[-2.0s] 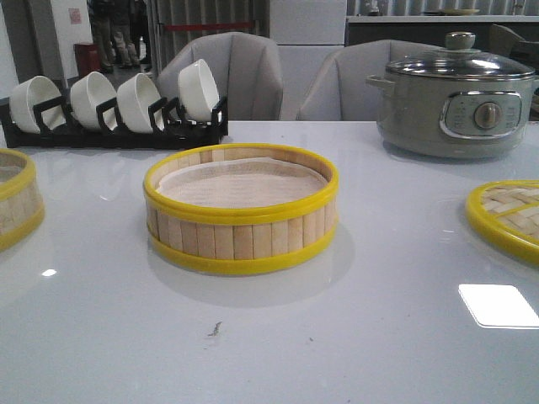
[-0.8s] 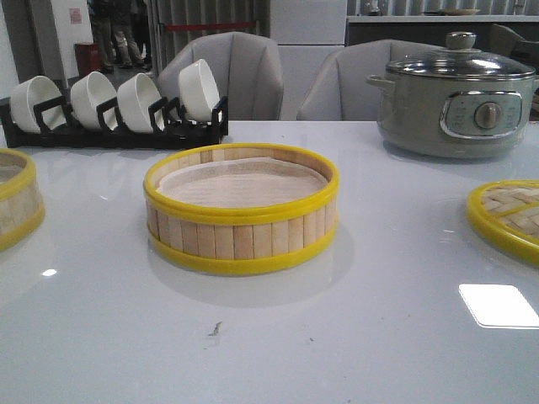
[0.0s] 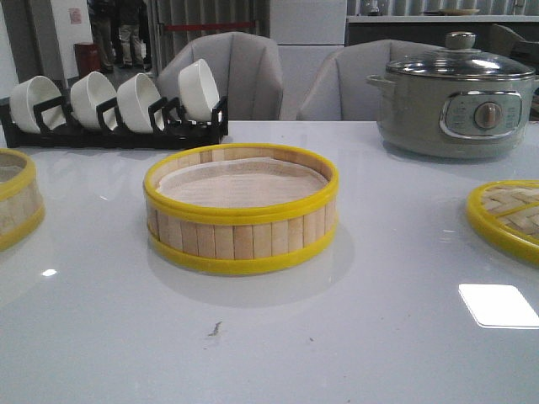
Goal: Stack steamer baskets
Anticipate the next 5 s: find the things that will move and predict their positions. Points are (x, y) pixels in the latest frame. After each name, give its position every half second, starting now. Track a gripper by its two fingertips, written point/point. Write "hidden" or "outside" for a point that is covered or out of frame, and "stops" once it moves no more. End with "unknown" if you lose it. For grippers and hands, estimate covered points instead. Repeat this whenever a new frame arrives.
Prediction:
bamboo steamer basket with yellow rims: (17, 199) (18, 204) (19, 208) (41, 175) (94, 87) (187, 124) (243, 146) (241, 153) (240, 153) (239, 156) (239, 158)
left gripper: outside outside outside (68, 155)/(89, 161) (159, 65)/(181, 71) (257, 112)/(279, 120) (314, 141)/(336, 151) (312, 150)/(334, 161) (312, 150)/(334, 161) (310, 137)/(340, 150) (308, 130)/(344, 144)

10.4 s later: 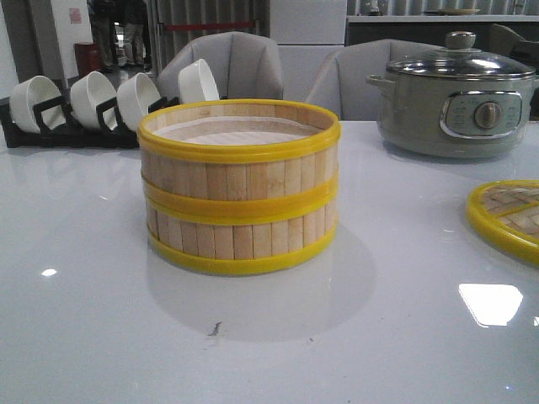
woven steamer lid with yellow rim: (515, 219) (515, 219) (515, 219) (514, 217) (512, 213) (461, 105) (314, 73) (260, 90) (244, 108) (234, 115) (237, 118)
right gripper: outside outside outside outside outside (443, 45)/(466, 45) (308, 34)/(332, 34) (253, 52)/(277, 51) (238, 71)/(261, 69) (226, 79)/(249, 77) (228, 81)/(250, 79)

